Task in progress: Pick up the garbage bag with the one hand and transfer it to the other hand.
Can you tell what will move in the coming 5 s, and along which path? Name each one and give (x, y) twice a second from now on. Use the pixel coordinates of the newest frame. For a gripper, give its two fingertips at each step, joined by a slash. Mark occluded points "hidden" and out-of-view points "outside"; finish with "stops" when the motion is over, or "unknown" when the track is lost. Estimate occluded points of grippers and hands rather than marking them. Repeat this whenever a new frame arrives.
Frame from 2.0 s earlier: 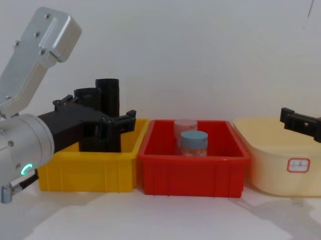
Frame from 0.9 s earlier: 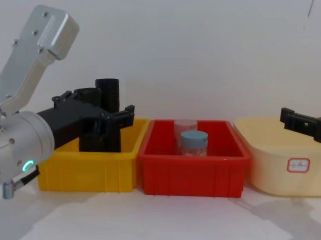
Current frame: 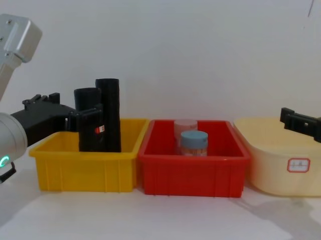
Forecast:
black garbage bag roll: (91, 134) (91, 134) (91, 134) (91, 134) (93, 127) (109, 97) (143, 66) (193, 57) (234, 66) (243, 71) (245, 74)
robot's left gripper: (60, 95)/(100, 107) (61, 99)/(100, 109) (70, 102)/(108, 109) (78, 102)/(110, 108) (86, 100)/(105, 102) (102, 67)/(118, 68) (135, 34)/(150, 34) (187, 20)/(202, 19) (236, 30)/(252, 30) (244, 36)/(260, 36) (244, 37)/(259, 38)
robot's right gripper: (282, 114)/outside (282, 114)/outside (282, 114)/outside (282, 114)/outside (282, 114)/outside (282, 114)/outside (282, 114)/outside (282, 114)/outside (282, 114)/outside (282, 114)/outside (275, 116)/(319, 105)

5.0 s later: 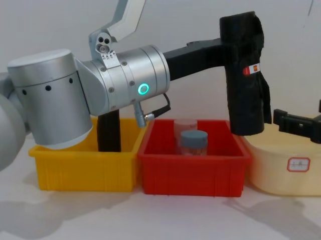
black garbage bag roll: (245, 74) (244, 74) (243, 74) (241, 74) (242, 75) (242, 75) (242, 74) (245, 71) (254, 62) (297, 58) hidden
robot's left gripper: (244, 37)/(259, 38) (243, 38)/(259, 38) (243, 38)/(259, 38) (243, 38)/(259, 38) (244, 38)/(259, 38) (243, 38)/(259, 38) (243, 38)/(259, 38) (242, 38)/(261, 38) (234, 37)/(271, 39) stops
robot's right gripper: (275, 116)/(319, 105) (248, 113)/(287, 96) (220, 107)/(256, 89) (217, 107)/(252, 87) (226, 112)/(260, 93) (220, 114)/(253, 97) (217, 107)/(243, 95) (224, 100)/(241, 93) (231, 92)/(249, 85) (275, 86)/(293, 81) outside

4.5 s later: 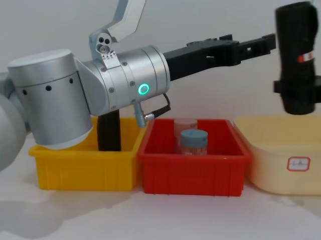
robot's left gripper: (232, 37)/(273, 39) (232, 37)/(273, 39) (227, 38)/(267, 39) (190, 41)/(229, 44) (142, 55)/(179, 60) (112, 75)/(149, 80) (103, 81)/(140, 87) (101, 83)/(138, 89) stops
robot's right gripper: (275, 86)/(293, 81) outside outside (313, 65)/outside (261, 66)/(291, 46) (208, 87)/(235, 71) (185, 96)/(213, 85) (179, 114)/(205, 104) (181, 127)/(205, 117) (183, 133)/(207, 123) (181, 139)/(205, 128)

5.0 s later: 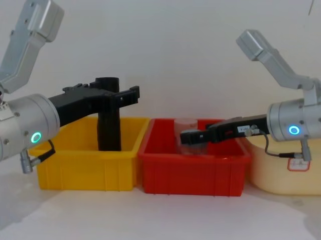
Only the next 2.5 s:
blue-lidded toothpick jar: (194, 154) (203, 134) (213, 115) (235, 88) (286, 85) (300, 155)
robot's right gripper: (181, 139)/(205, 128) (184, 142)/(202, 134) (193, 121)/(209, 115) (225, 76)/(243, 70) (274, 73)/(293, 66) (292, 101)/(315, 91)

